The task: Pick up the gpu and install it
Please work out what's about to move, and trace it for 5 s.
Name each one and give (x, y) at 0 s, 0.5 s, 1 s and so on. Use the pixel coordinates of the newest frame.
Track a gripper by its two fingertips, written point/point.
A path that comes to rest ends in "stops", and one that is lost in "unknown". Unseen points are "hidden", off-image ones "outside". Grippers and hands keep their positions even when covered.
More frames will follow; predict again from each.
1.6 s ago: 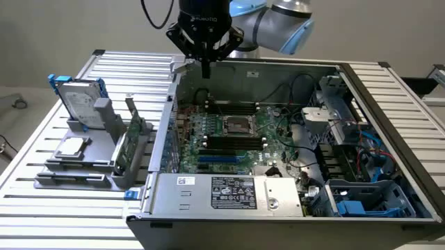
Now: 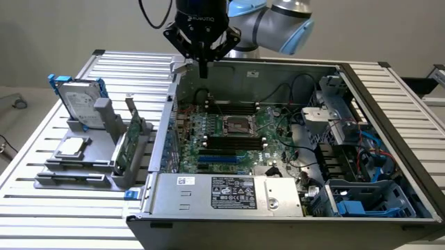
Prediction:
gripper: (204, 75)/(203, 75) (191, 75)/(190, 75) (179, 76)/(178, 76) (167, 77)/(166, 77) (155, 78)/(155, 78) (144, 80)/(143, 80) (132, 82)/(132, 81) (121, 84)/(121, 83) (118, 85)/(118, 85) stops

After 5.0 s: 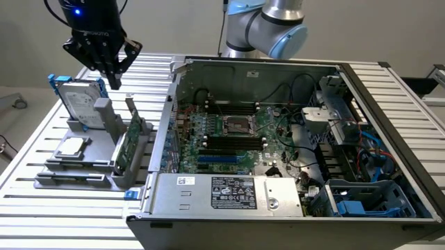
gripper: (117, 88)/(116, 88) (116, 88)/(116, 88) (116, 88)/(116, 88) (116, 88)/(116, 88) (120, 88)/(112, 88) (123, 91)/(109, 90) (122, 95)/(108, 94) (121, 100)/(108, 99) (121, 105)/(108, 104) (121, 111)/(108, 110) (121, 116)/(108, 115)

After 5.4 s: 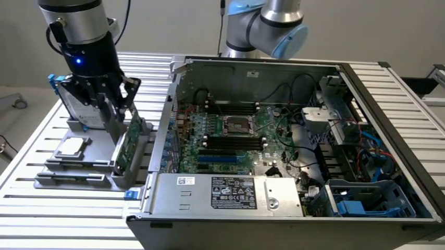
gripper: (122, 120)/(109, 119) (123, 124)/(110, 123) (124, 128)/(111, 127) (125, 131)/(112, 130) (126, 134)/(114, 133) (128, 137)/(116, 136) (129, 139)/(117, 139) stops

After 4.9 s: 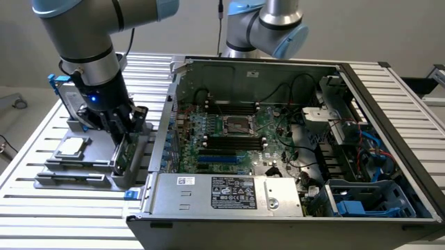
green graphics card: (127, 144) (127, 144) (127, 144) (127, 144) (127, 144) (126, 142) (124, 139) (122, 136) (120, 133) (117, 127) (114, 120)
gripper: (131, 141)/(119, 140) (131, 141)/(119, 140) (129, 141)/(122, 141) (129, 141)/(122, 141) (129, 141)/(122, 141) (129, 141)/(122, 141) (128, 138)/(121, 138) (127, 133)/(119, 133) (124, 126)/(116, 126) (121, 119)/(113, 119) (118, 111)/(110, 111)

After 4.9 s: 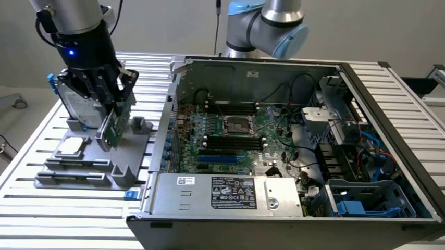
green graphics card: (115, 122) (113, 114) (117, 107) (123, 101) (131, 95) (140, 90) (152, 90) (163, 91) (175, 92) (189, 96) (204, 100)
gripper: (119, 113)/(111, 112) (117, 105)/(108, 104) (122, 96)/(113, 96) (128, 87)/(119, 87) (136, 78)/(127, 78) (147, 74)/(137, 73) (159, 74)/(149, 73) (171, 74)/(161, 73) (184, 76)/(174, 74) (198, 80)/(188, 79) (211, 84)/(201, 83)

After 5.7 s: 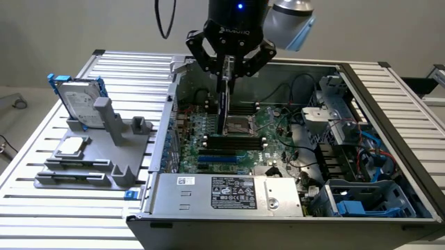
green graphics card: (225, 106) (234, 107) (241, 109) (246, 110) (250, 112) (251, 113) stops
gripper: (229, 90)/(219, 89) (241, 94)/(231, 93) (244, 96)/(236, 95) (247, 98)/(239, 97) (253, 101)/(244, 100) stops

